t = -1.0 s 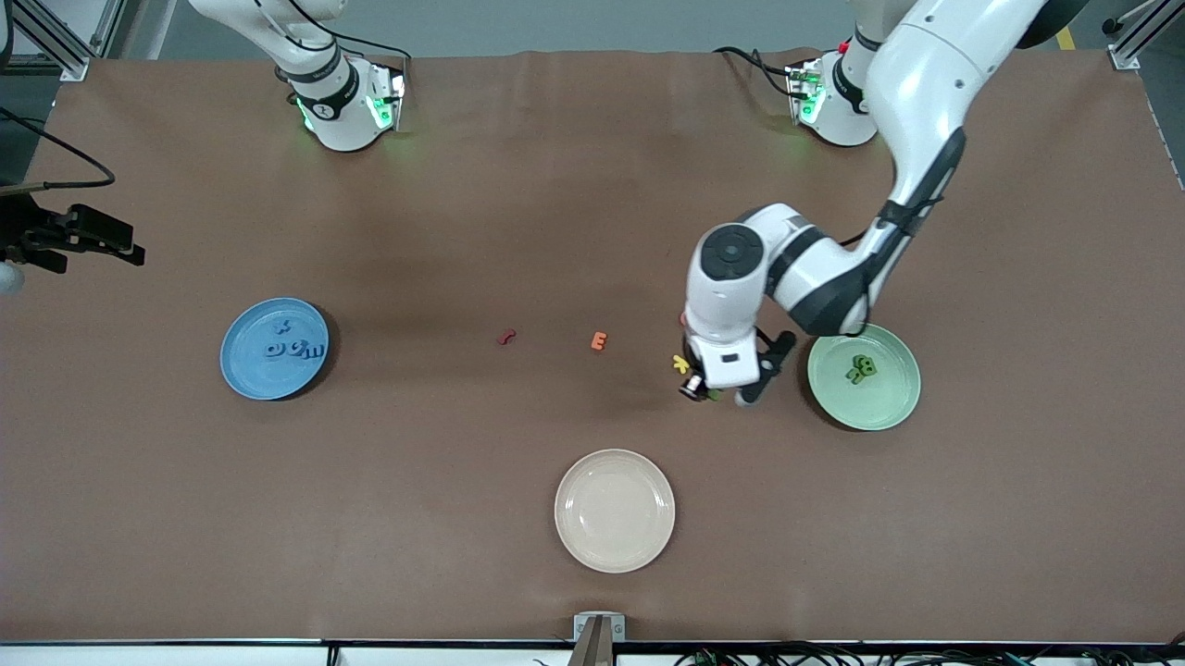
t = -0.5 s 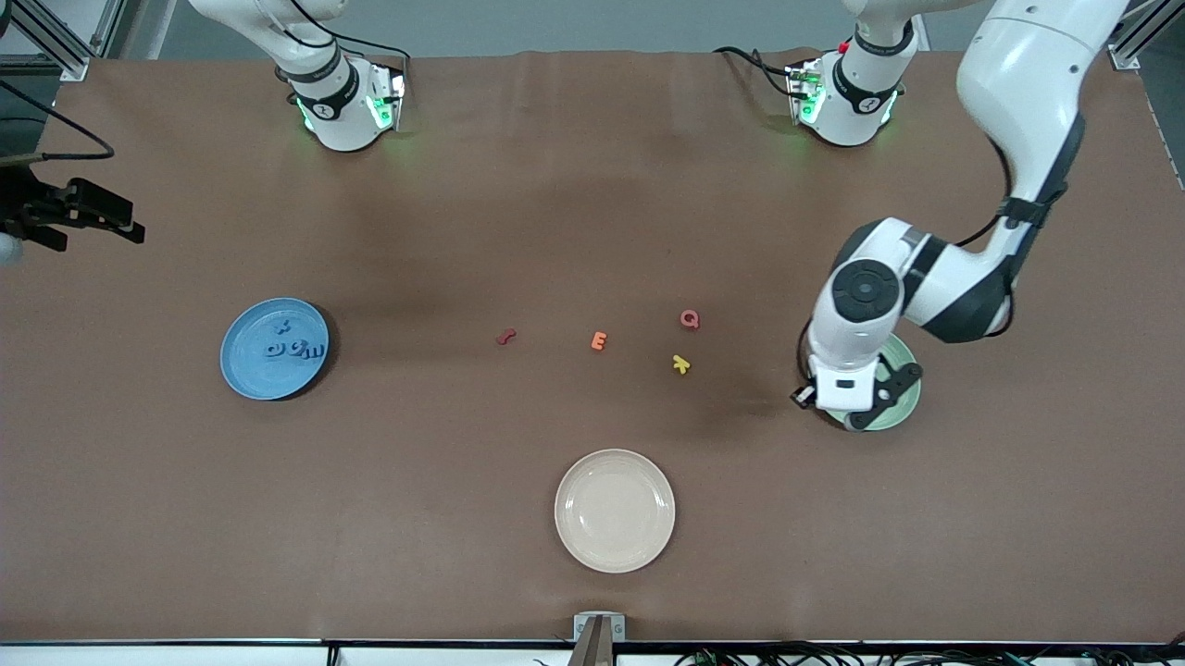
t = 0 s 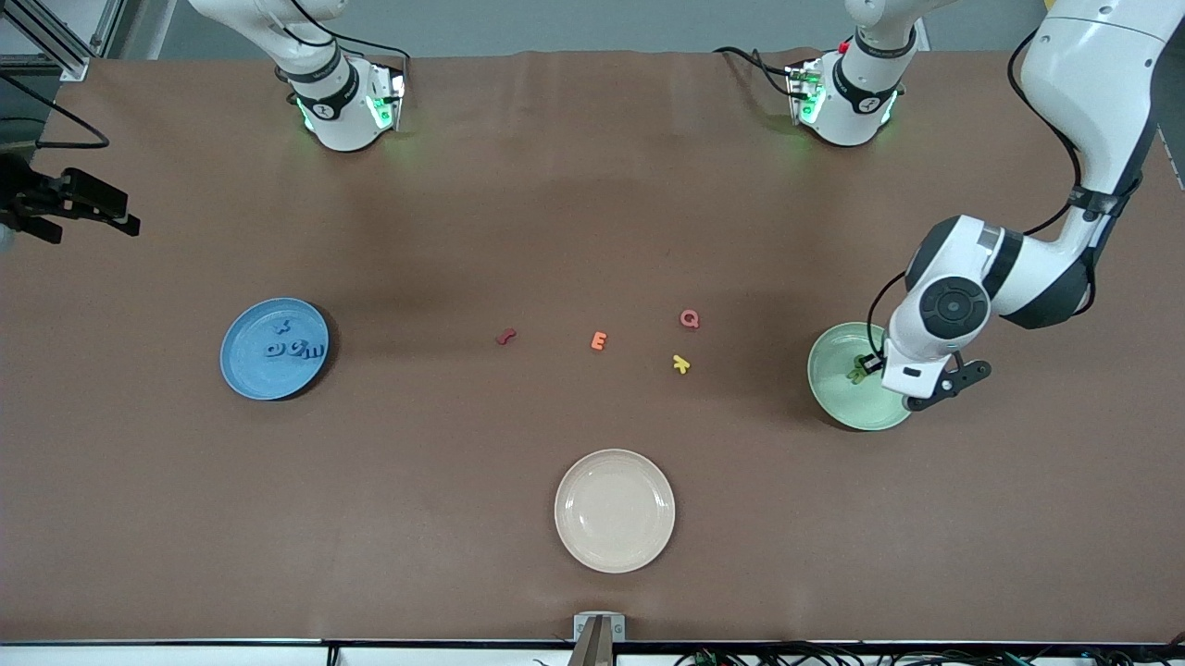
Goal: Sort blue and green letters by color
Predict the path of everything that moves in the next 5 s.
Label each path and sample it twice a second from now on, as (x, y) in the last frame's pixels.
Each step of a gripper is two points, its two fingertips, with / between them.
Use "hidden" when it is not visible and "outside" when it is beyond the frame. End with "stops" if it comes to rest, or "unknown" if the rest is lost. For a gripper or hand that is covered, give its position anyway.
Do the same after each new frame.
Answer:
robot's left gripper: (884, 354)/(901, 345) (873, 350)/(889, 342) (862, 353)/(882, 343) (855, 384)/(902, 360) (877, 409)/(936, 394) (879, 379)/(948, 364) (902, 328)/(978, 317) (987, 268)/(1065, 258) (998, 262)/(1077, 254) (1000, 253)/(1079, 245) (1003, 254)/(1082, 245)
robot's right gripper: (65, 237)/(137, 230) (61, 244)/(134, 237) (57, 252)/(131, 244) (55, 252)/(129, 245) (47, 252)/(121, 247) (57, 260)/(131, 253) (56, 261)/(130, 254) (82, 256)/(152, 248) (72, 251)/(145, 245) (55, 248)/(131, 242) (71, 249)/(141, 241)

